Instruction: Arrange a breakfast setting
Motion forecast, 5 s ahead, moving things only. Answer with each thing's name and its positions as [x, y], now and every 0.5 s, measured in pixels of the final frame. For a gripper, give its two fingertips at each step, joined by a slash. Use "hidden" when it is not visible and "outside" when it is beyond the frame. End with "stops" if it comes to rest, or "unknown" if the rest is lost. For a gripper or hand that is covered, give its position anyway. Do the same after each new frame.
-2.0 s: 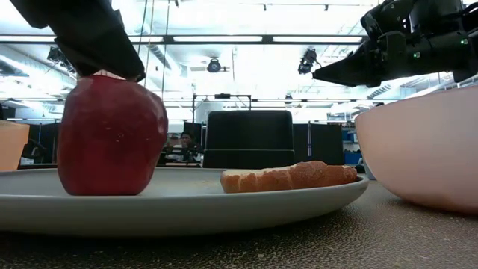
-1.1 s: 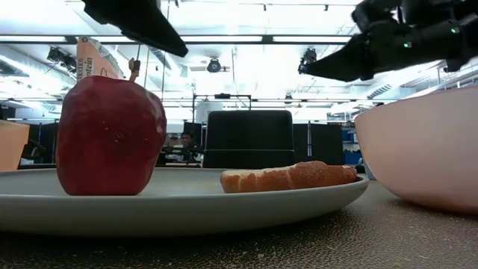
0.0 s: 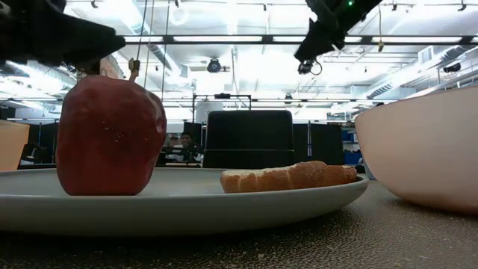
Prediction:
robot's left gripper: [126, 41]/[117, 34] [123, 56]/[114, 47] [130, 63]/[123, 55] [134, 72]/[129, 66] [134, 75]/[129, 68] stops
robot's right gripper: [293, 53]/[297, 55] [329, 72]/[335, 72] [359, 91]/[364, 88] [364, 96]/[370, 92] [375, 104]/[381, 100] [372, 101]/[378, 98] [373, 100]/[378, 97] [376, 101]/[381, 98] [376, 102]/[380, 99] [380, 104]/[383, 101] [381, 103]/[383, 101]

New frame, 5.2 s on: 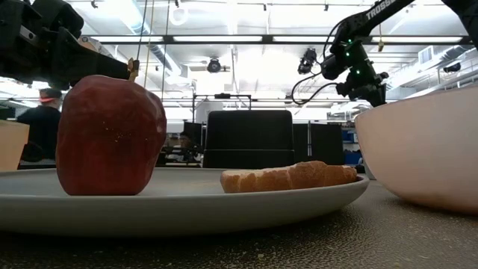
metal spoon: hidden [379, 133] [379, 132] [379, 130] [377, 129] [373, 128] [368, 125] [363, 120] [358, 117] [354, 114] [357, 122]
blue textured cup: hidden hidden hidden hidden hidden hidden hidden [370, 143] [364, 143] [357, 143] [360, 143]
robot's right gripper: [381, 103]/[383, 101] [377, 104]/[378, 102] [378, 101]/[379, 100] [377, 101]/[377, 101] [375, 101]/[375, 101] [367, 96]/[367, 96] [366, 95]/[366, 95] [357, 87]/[357, 87] [348, 87]/[348, 87] [348, 82]/[348, 82] [358, 94]/[358, 94]

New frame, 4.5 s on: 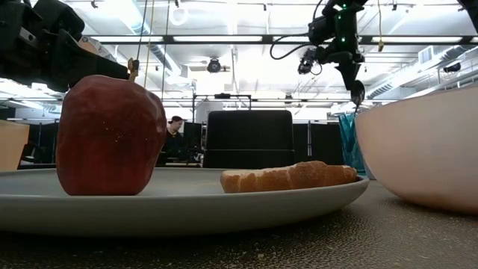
metal spoon: [354, 114] [357, 122] [360, 129] [360, 130] [361, 132] [361, 132] [361, 132] [355, 121] [340, 103] [329, 87] [336, 64]
blue textured cup: [357, 143] [360, 143] [362, 143] [362, 143] [362, 143] [362, 143] [362, 143] [360, 143] [350, 142] [335, 141] [335, 141]
robot's right gripper: [348, 82]/[348, 82] [358, 94]/[358, 94] [348, 100]/[348, 100] [354, 95]/[354, 94] [361, 101]/[361, 100] [358, 103]/[358, 103] [359, 101]/[358, 100] [356, 90]/[356, 90] [340, 74]/[340, 74] [331, 61]/[331, 61] [342, 38]/[342, 38]

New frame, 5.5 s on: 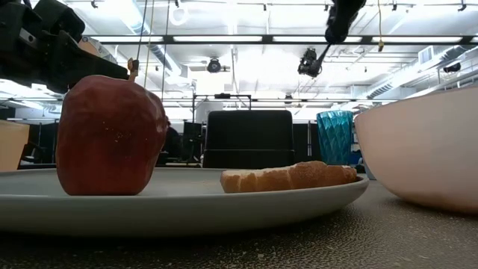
metal spoon: [329, 45] [323, 92] [327, 137] [334, 150] [346, 163] [356, 165] [360, 157] [386, 179] [367, 180] [370, 174] [378, 163]
slice of bread: [288, 178] [288, 178] [288, 178] [288, 178] [294, 179] [299, 179] [300, 179] [288, 180] [277, 177] [274, 178] [273, 178]
grey plate: [164, 202] [164, 202] [164, 202] [164, 202] [169, 203] [173, 204] [174, 204] [174, 204] [166, 199] stops
pink bowl: [429, 148] [429, 148] [429, 148] [429, 148] [434, 148] [439, 148] [443, 148] [443, 148] [432, 149] stops
robot's right gripper: [333, 27]/[333, 28] [319, 69]/[319, 70] [315, 107]/[315, 108] [313, 119]/[312, 120] [322, 130]/[321, 131] [323, 135]/[322, 136] [322, 124]/[322, 125] [332, 133]/[331, 134] [325, 147]/[325, 148] [326, 139]/[326, 140] [324, 127]/[323, 129]

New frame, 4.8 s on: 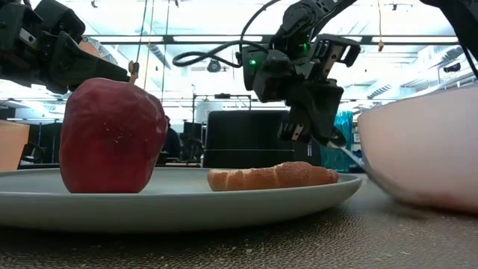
metal spoon: [371, 171] [388, 151] [389, 182] [389, 208] stops
robot's left gripper: [133, 81]/[128, 75] [133, 81]/[128, 75] [133, 81]/[128, 75] [133, 81]/[128, 75] [121, 60]/[114, 52] [122, 51]/[117, 46] [123, 41]/[120, 36] [123, 38]/[123, 35] [88, 8]/[83, 2] outside outside
robot's right gripper: [325, 131]/[324, 133] [323, 121]/[322, 122] [322, 132]/[320, 136] [330, 123]/[324, 133] [317, 84]/[314, 89] [344, 45]/[341, 50] [354, 48]/[351, 53] [358, 61]/[356, 65] [366, 43]/[363, 46] [372, 16]/[369, 21] [371, 16]/[368, 21]

